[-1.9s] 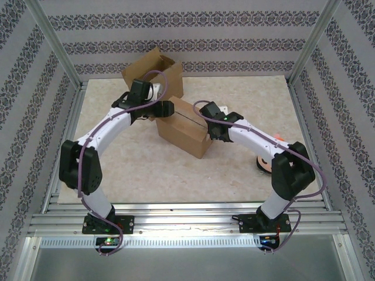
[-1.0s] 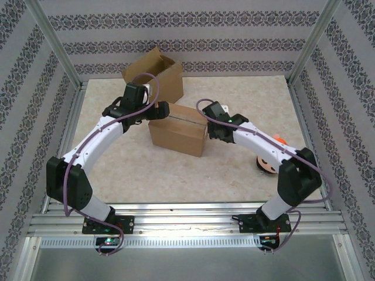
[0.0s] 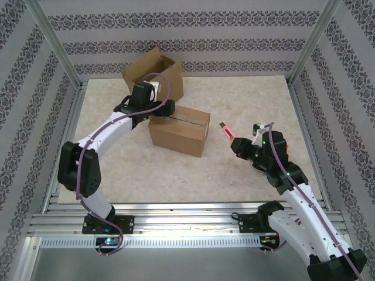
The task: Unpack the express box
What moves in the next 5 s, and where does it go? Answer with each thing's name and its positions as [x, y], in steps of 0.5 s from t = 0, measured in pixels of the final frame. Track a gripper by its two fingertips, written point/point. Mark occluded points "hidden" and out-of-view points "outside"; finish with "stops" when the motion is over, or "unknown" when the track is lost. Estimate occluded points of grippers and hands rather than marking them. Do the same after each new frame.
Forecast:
pink utility knife: [231, 138] [229, 138] [224, 140] [222, 139] [221, 135] [219, 135] [219, 135] [218, 135] [218, 136] [217, 138] [217, 142]
robot's left gripper: [152, 104]/[171, 106] [155, 109]/[172, 110] [155, 111]/[171, 112] [155, 111]/[171, 112] stops
robot's right gripper: [232, 141]/[234, 142] [230, 142]/[232, 143] [222, 144]/[224, 145] [224, 139]/[226, 141] [221, 136]/[223, 138] [220, 138]/[222, 139] [218, 137]/[220, 138] [218, 138]/[220, 140] [218, 139]/[220, 140] [216, 142]/[218, 143] [215, 146]/[217, 147]

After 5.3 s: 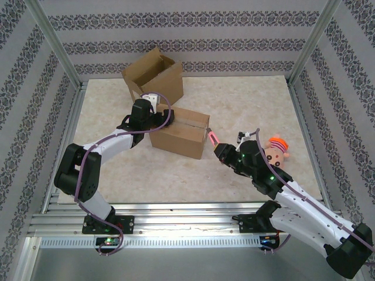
robot's right gripper: [214, 148]/[216, 149] [216, 150]/[218, 151] [218, 145]/[220, 146] [217, 144]/[219, 145] [218, 142]/[220, 144] [217, 141]/[219, 142] [216, 142]/[218, 144] [215, 144]/[216, 145] [213, 146]/[214, 148] [211, 148]/[212, 150] [206, 153]/[208, 154]

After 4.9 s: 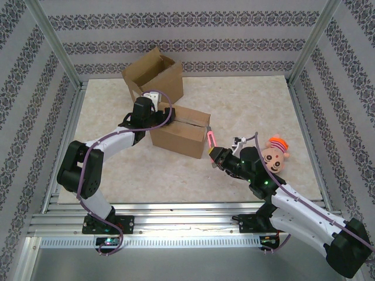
taped cardboard box: [180, 131] [180, 131] [180, 131] [180, 131] [180, 130] [180, 132] [180, 132] [179, 136] [182, 139] [188, 140] [190, 140]
pink utility knife: [212, 146] [209, 150] [207, 153] [206, 157] [216, 160] [219, 156] [215, 147] [219, 132] [216, 111] [204, 97] [199, 94]
robot's left gripper: [157, 113]/[172, 114] [157, 113]/[172, 114] [157, 113]/[172, 114] [157, 113]/[172, 114] [157, 111]/[173, 112] [154, 98]/[173, 100] [163, 99]/[180, 102] [160, 104]/[177, 107] [145, 123]/[163, 125] [150, 144]/[169, 147] [152, 141]/[172, 144]
robot's right gripper: [208, 152]/[209, 153] [204, 157]/[205, 158] [201, 161]/[202, 162] [199, 164]/[200, 166] [208, 169]/[210, 170] [216, 164]/[218, 165] [203, 158]/[206, 159] [212, 143]/[215, 145] [211, 122]/[213, 124] [185, 103]/[188, 104] [192, 103]/[194, 104]

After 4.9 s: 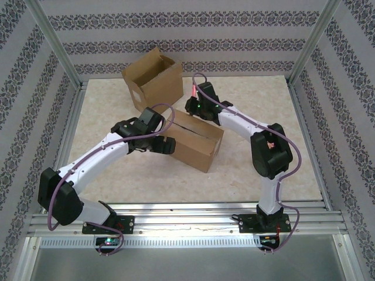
taped cardboard box: [190, 140] [190, 140] [190, 141] [187, 142] [178, 140] stops
pink utility knife: [194, 96] [221, 84] [238, 119] [226, 123] [213, 115] [211, 115] [209, 121] [205, 125] [193, 122] [190, 117] [190, 118]
robot's left gripper: [151, 144]/[171, 148] [153, 121]/[174, 124] [161, 118]/[179, 117] [164, 128]/[180, 126] [149, 134]/[168, 132] [146, 134]/[166, 132] [142, 127]/[162, 124] [182, 112]/[193, 119] [190, 109]/[197, 116] [193, 111]/[194, 111] [194, 114]/[194, 114]
robot's right gripper: [189, 106]/[191, 107] [215, 98]/[217, 99] [233, 140]/[236, 140] [221, 137]/[224, 138] [209, 126]/[212, 127] [214, 123]/[216, 124] [227, 125]/[229, 125] [199, 139]/[200, 138] [188, 136]/[189, 135] [184, 130]/[184, 129] [193, 126]/[193, 123]

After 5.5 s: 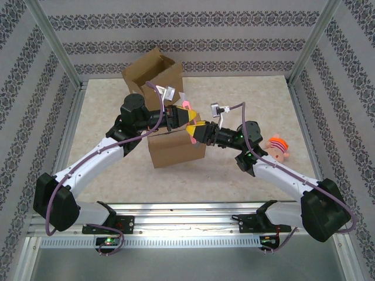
taped cardboard box: [176, 140] [176, 140] [176, 140] [176, 140] [176, 140] [176, 140] [176, 140] [169, 135] stops
pink utility knife: [190, 119] [190, 118] [190, 116] [190, 116] [200, 117] [225, 118] [211, 124] [203, 126] [206, 129] [209, 129] [213, 128]
robot's left gripper: [195, 113]/[195, 113] [195, 111]/[195, 112] [194, 109]/[195, 110] [194, 109]/[195, 109] [188, 109]/[195, 113] [143, 117]/[160, 116] [126, 147]/[136, 143] [128, 138]/[138, 133] [120, 134]/[136, 127] [128, 118]/[146, 112] [143, 112]/[161, 111]
robot's right gripper: [186, 128]/[187, 126] [186, 130]/[186, 129] [187, 127]/[187, 126] [187, 127]/[186, 126] [194, 123]/[194, 123] [219, 127]/[220, 128] [206, 132]/[208, 133] [198, 134]/[200, 134] [199, 137]/[201, 138] [202, 137]/[204, 138] [208, 136]/[210, 137]

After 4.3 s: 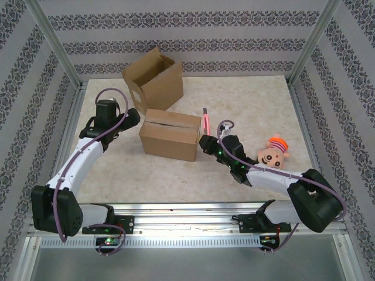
pink utility knife: [206, 129] [212, 128] [214, 129] [212, 133] [210, 137] [209, 142] [209, 142] [208, 143] stops
robot's left gripper: [116, 123]/[134, 115] [140, 115]/[158, 112] [145, 117]/[164, 117] stops
robot's right gripper: [200, 137]/[202, 138] [206, 136]/[208, 137] [208, 137]/[210, 138] [207, 141]/[209, 142] [205, 148]/[206, 149] [205, 149]/[207, 150] [205, 149]/[207, 151] [204, 151]/[206, 152] [204, 151]/[205, 152] [202, 151]/[203, 153] [200, 153]/[201, 154]

